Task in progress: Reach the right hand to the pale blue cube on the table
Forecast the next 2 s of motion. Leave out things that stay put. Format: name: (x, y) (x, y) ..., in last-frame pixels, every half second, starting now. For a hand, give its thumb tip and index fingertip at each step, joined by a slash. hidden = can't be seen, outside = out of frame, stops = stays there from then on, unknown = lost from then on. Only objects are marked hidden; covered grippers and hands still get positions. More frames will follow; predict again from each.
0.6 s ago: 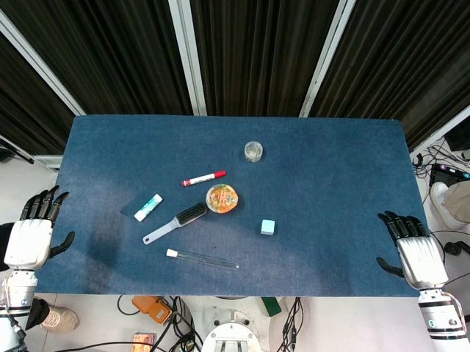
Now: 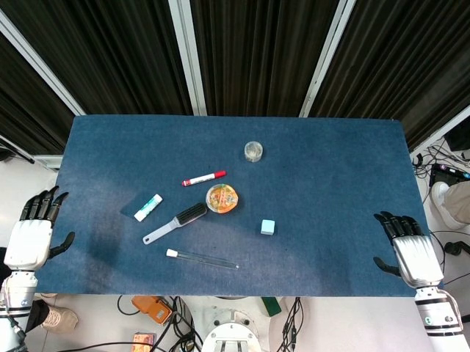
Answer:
pale blue cube: (268, 227) (268, 227) (268, 227) (268, 227) (269, 215)
right robot hand: (375, 258)/(375, 215) (329, 250)/(322, 212) (284, 238)/(277, 212) (272, 238)/(267, 218) (271, 225)/(271, 207)

